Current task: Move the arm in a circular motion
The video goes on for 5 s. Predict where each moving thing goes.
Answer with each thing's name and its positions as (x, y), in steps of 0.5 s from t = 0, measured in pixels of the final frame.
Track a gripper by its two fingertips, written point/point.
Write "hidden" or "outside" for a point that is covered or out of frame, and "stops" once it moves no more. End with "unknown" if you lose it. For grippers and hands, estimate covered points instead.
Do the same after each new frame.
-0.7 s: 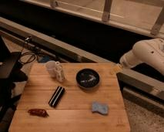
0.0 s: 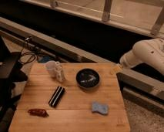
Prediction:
robot's right gripper: (111, 73)/(123, 61) (111, 73)/(123, 61) (111, 73)/(123, 61) (110, 72)/(121, 60) (103, 71)/(114, 58) (100, 69)/(110, 55) (98, 67)/(108, 54) (98, 65)/(105, 55) (96, 63)/(99, 58) (93, 61)/(94, 59) (91, 60)/(92, 59)

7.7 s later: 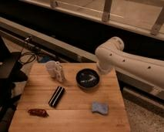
robot's right gripper: (100, 77)/(101, 76) (109, 70)/(111, 69) (101, 64)/(102, 62) (88, 68)/(90, 67) (91, 76)/(93, 74) (102, 75)/(104, 74) (98, 69)/(100, 68) (93, 67)/(95, 66) (92, 68)/(93, 67) (89, 70)/(91, 68) (84, 70)/(85, 68)

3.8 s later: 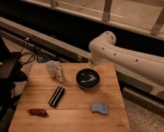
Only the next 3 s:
robot's right gripper: (93, 67)/(94, 66) (90, 69)/(91, 68) (88, 70)/(89, 68) (76, 72)/(77, 71) (74, 79)/(75, 78) (76, 79)/(77, 77) (76, 79)/(77, 77)

